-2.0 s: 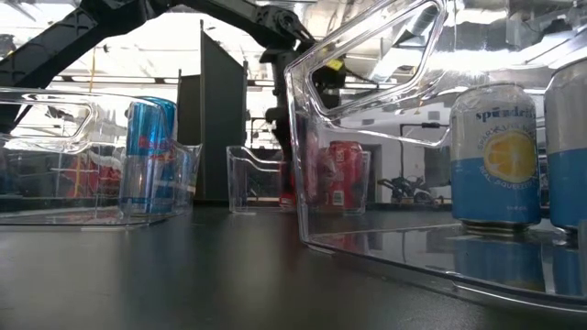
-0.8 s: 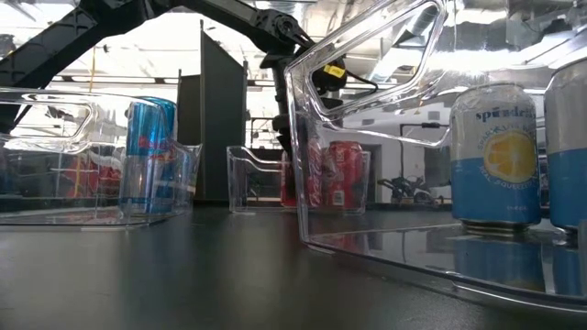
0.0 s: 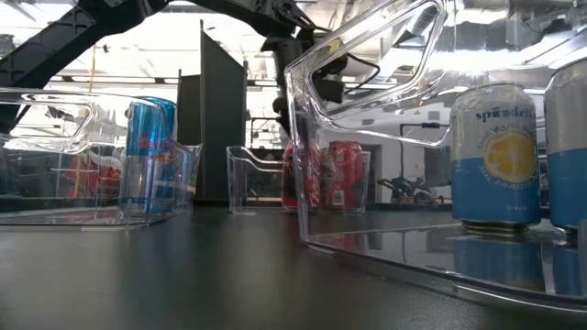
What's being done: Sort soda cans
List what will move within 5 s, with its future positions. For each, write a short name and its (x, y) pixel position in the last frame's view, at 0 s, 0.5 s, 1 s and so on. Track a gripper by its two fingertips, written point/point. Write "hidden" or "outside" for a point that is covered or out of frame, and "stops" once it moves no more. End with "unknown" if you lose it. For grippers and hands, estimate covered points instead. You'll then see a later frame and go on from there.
left gripper: (293, 144)/(319, 141) (301, 126)/(325, 124) (304, 93)/(327, 90) (268, 82)/(289, 75) (232, 70)/(251, 60) (202, 66)/(219, 54) (195, 93)/(214, 85) (190, 118)/(209, 114) (187, 136)/(206, 134) (183, 145)/(201, 144) (178, 154)/(197, 154)
right gripper: outside outside outside outside outside (310, 7)/(310, 1) (298, 11)/(291, 2) (293, 17)/(281, 5) (294, 21)/(283, 9) stops

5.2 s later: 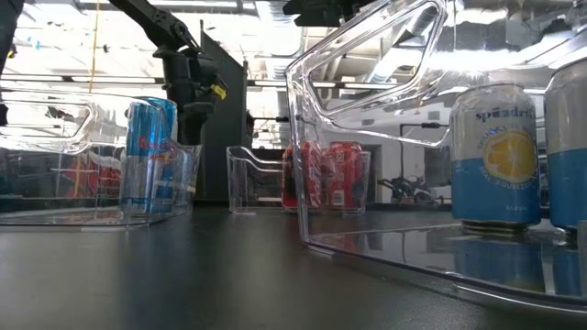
slim silver and blue Red Bull can: (182, 176) (182, 176) (182, 176) (182, 176) (182, 176) (182, 176) (182, 148) (167, 91) (129, 54) (114, 66) (115, 111)
left gripper: (176, 158)/(195, 158) (176, 159)/(195, 159) (175, 161)/(195, 161) (176, 166)/(194, 166) (177, 173)/(192, 175) (178, 175)/(191, 177) (178, 142)/(187, 145) (162, 76)/(170, 81) (124, 33)/(132, 37) (109, 42)/(118, 45) (110, 86)/(120, 89)
right gripper: (294, 23)/(283, 10) (294, 21)/(282, 8) (293, 19)/(281, 6) (293, 18)/(281, 6) (293, 18)/(281, 6) (293, 19)/(281, 6) (292, 19)/(282, 5) (290, 14)/(285, 2) (289, 11)/(289, 4) stops

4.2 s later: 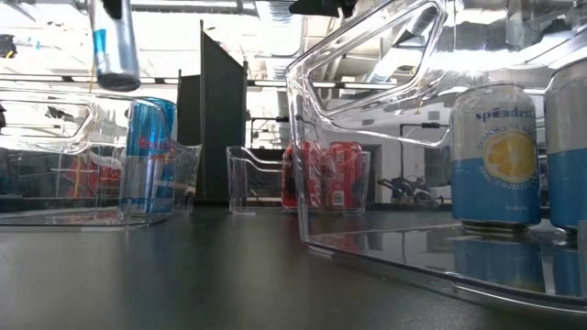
slim silver and blue Red Bull can: (114, 39) (114, 84) (115, 129) (117, 159) (120, 164) (125, 165) stops
left gripper: (108, 16)/(117, 19) (110, 60)/(119, 63) (111, 104)/(120, 107) (113, 135)/(122, 138) (117, 144)/(126, 148) (123, 135)/(132, 138) (125, 117)/(134, 116) (119, 96)/(127, 93) (112, 75)/(119, 71) (115, 83)/(131, 79) (127, 108)/(146, 106)

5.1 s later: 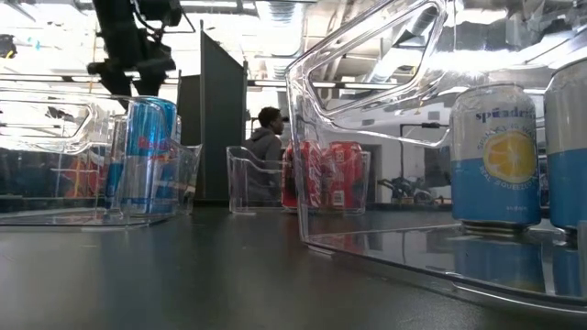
left gripper: (129, 114)/(149, 112) (134, 125)/(154, 123) (139, 136)/(160, 135) (143, 146)/(164, 146) (145, 154)/(166, 154) (145, 154)/(166, 155) (145, 154)/(167, 155) (146, 160)/(167, 162) (149, 170)/(166, 171) stops

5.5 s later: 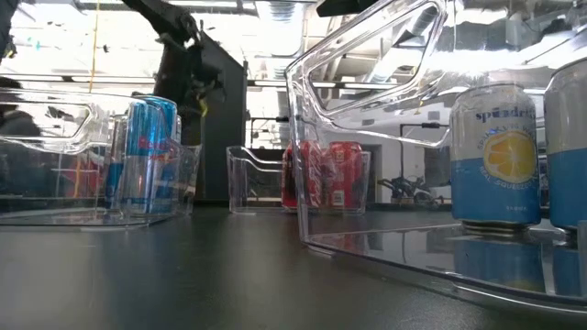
white and blue Spindrift can: hidden (200, 64) (267, 41) (334, 18) (326, 61) (319, 105) (311, 142) (293, 148) (276, 154) (259, 160) (256, 165)
clear plastic bin: (454, 154) (454, 154) (454, 154) (454, 154) (447, 158) (439, 162) (429, 165) (404, 166) (378, 167) (352, 169) (333, 171)
white and blue Spindrift can: (495, 159) (495, 159) (495, 159) (495, 159) (490, 160) (484, 161) (477, 161) (453, 162) (429, 163) (405, 164) (394, 166)
white and blue Spindrift can: (582, 148) (582, 148) (582, 148) (582, 148) (572, 149) (562, 149) (550, 149) (513, 151) (476, 152) (439, 153) (419, 155)
left gripper: (153, 151)/(168, 154) (197, 57)/(210, 60) outside outside outside outside (305, 138)/(316, 126) (288, 146)/(299, 136) (272, 153)/(282, 145) (256, 160)/(265, 154) (250, 163)/(261, 156)

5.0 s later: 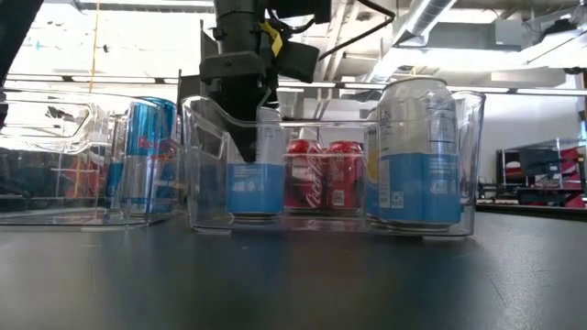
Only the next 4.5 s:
left gripper: (250, 163)/(261, 156) (256, 144)/(269, 138) (271, 107)/(278, 105) outside outside outside outside outside outside outside

